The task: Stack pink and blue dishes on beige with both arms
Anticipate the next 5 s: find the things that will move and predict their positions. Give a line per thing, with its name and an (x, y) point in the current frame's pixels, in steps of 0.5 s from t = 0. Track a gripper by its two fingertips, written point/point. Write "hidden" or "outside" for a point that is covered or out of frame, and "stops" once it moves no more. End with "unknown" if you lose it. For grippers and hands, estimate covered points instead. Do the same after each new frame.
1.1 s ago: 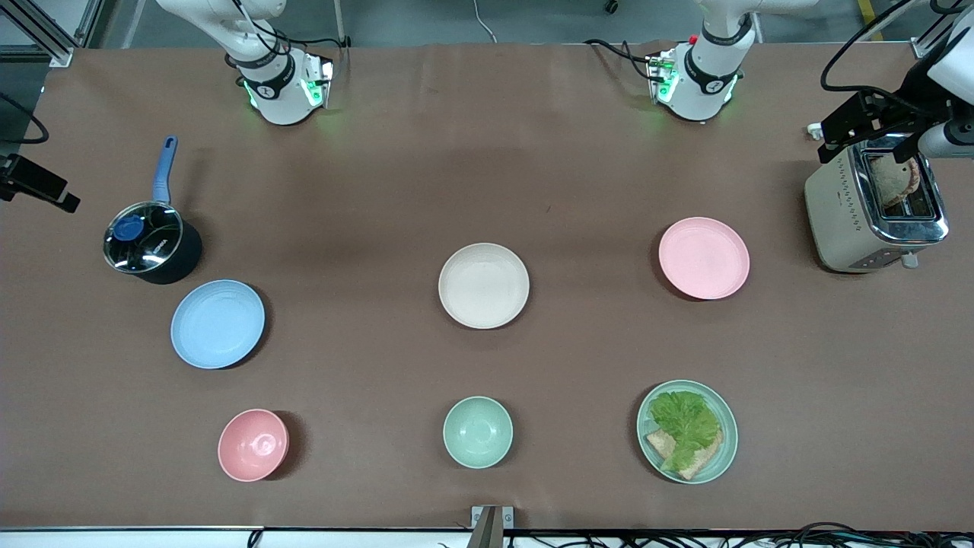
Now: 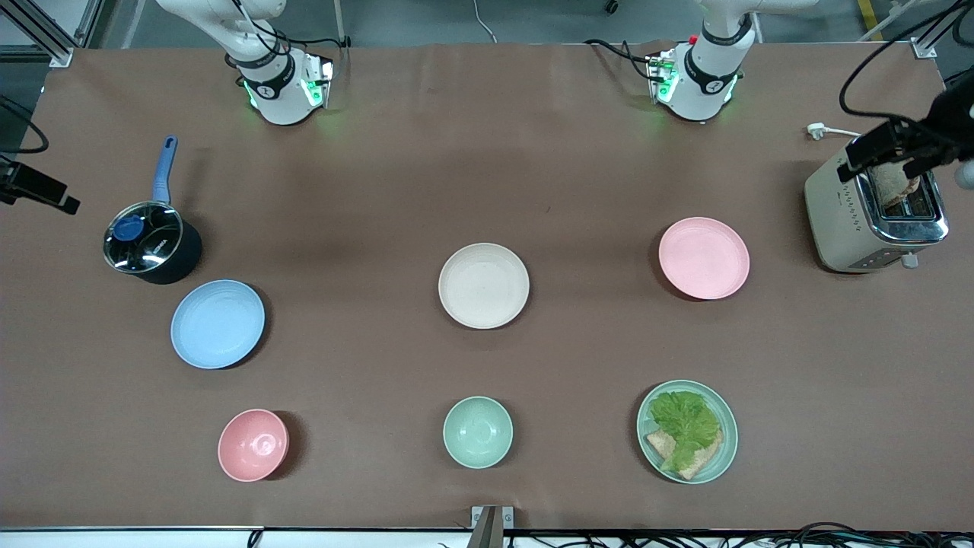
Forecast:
pink plate: (703, 257) (703, 257) (703, 257) (703, 258) (703, 260) (703, 263) (658, 266) (587, 271) (517, 276) (490, 283) (487, 283)
blue plate: (218, 323) (218, 323) (218, 323) (218, 323) (219, 322) (220, 321) (253, 306) (305, 282) (356, 259) (406, 259) (439, 272)
robot's left gripper: (843, 178)/(903, 175) (805, 227)/(851, 229) (755, 251)/(792, 257) (740, 261)/(770, 268) (733, 262)/(750, 267) (739, 263)/(740, 263) (727, 272)/(728, 272) (611, 265)/(612, 265) (546, 262)/(548, 262) (526, 270)/(529, 269) (535, 276)/(567, 272)
robot's right gripper: (17, 200)/(74, 209) (56, 253)/(105, 258) (140, 299)/(178, 301) (160, 312)/(193, 310) (172, 313)/(195, 312) (188, 315)/(191, 315) (152, 307)/(153, 307) (178, 275)/(179, 275) (298, 240)/(300, 241) (361, 243)/(363, 243) (398, 258)/(399, 259)

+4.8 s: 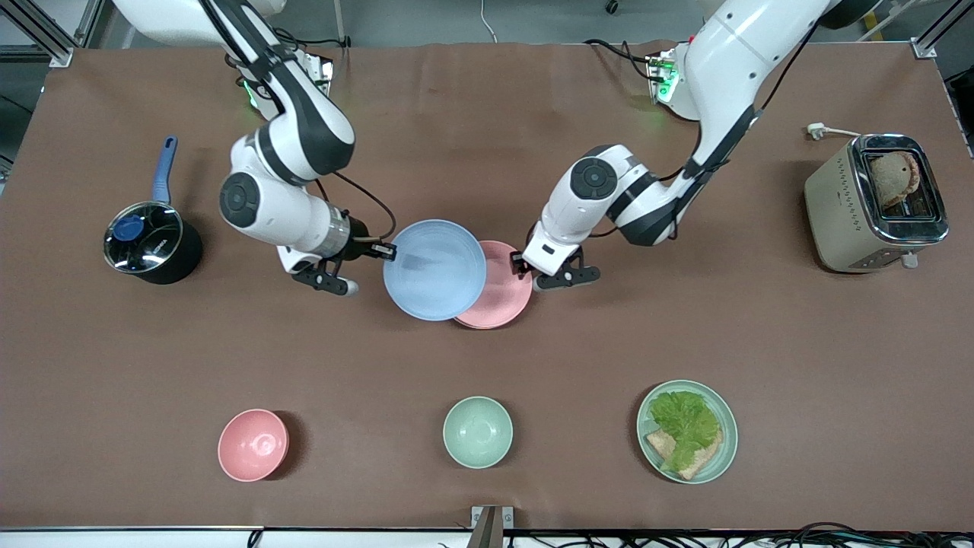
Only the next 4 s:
blue plate: (434, 269) (451, 278) (477, 269) (489, 265) (484, 278) stops
robot's left gripper: (521, 275)/(543, 271) (594, 276)/(641, 273) (714, 248)/(770, 252) (821, 204)/(885, 207) (883, 171)/(958, 173) (884, 167)/(957, 168) (882, 168)/(954, 167) (866, 166)/(936, 165) (864, 166)/(935, 164)
robot's right gripper: (391, 254)/(392, 255) (410, 263)/(412, 264) (443, 250)/(444, 250) (448, 248)/(454, 250) (420, 254)/(451, 263) (240, 220)/(286, 238) (19, 192)/(75, 207) outside/(35, 193) outside/(57, 208)

